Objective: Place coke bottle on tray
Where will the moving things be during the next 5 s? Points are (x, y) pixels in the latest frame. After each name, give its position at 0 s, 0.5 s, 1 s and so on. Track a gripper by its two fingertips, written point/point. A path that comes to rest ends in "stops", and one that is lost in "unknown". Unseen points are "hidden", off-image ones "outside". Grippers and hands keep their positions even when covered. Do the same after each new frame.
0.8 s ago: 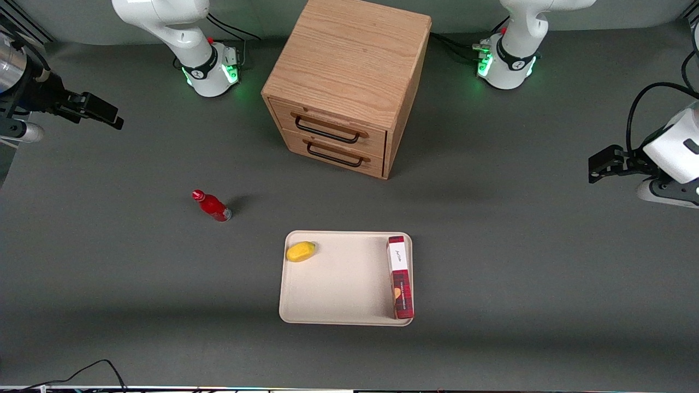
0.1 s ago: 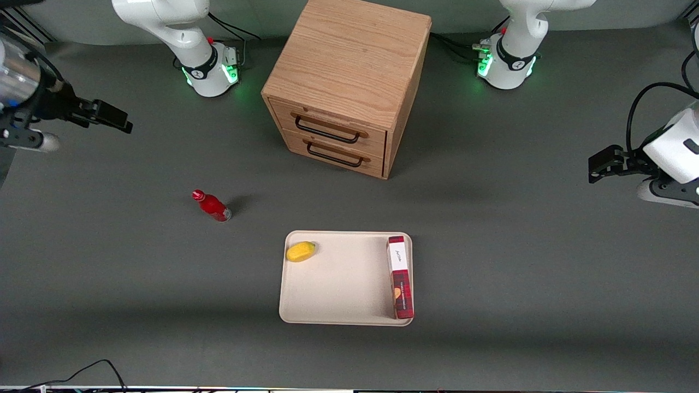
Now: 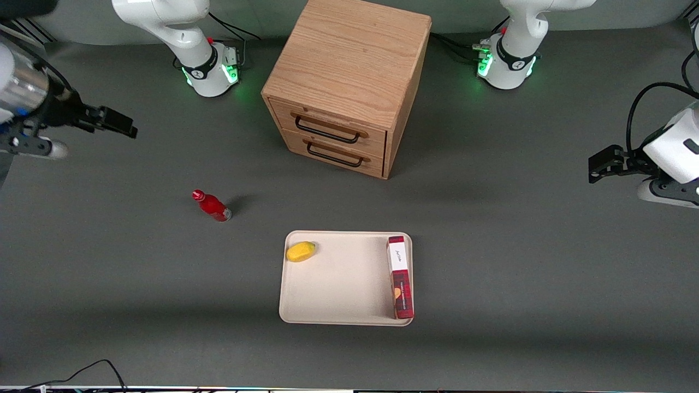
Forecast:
red coke bottle: (213, 206) (213, 206) (213, 206) (216, 206) (189, 197) (206, 216) (260, 259) (292, 287) stops
gripper: (97, 130)/(136, 135) (160, 184)/(191, 189) (186, 198)/(214, 204) (199, 202)/(210, 204) (181, 196)/(193, 197) (150, 191)/(166, 192) (262, 265)/(273, 271) (280, 282)/(290, 289) (261, 266)/(288, 283) (147, 164)/(191, 176) (65, 121)/(107, 127)

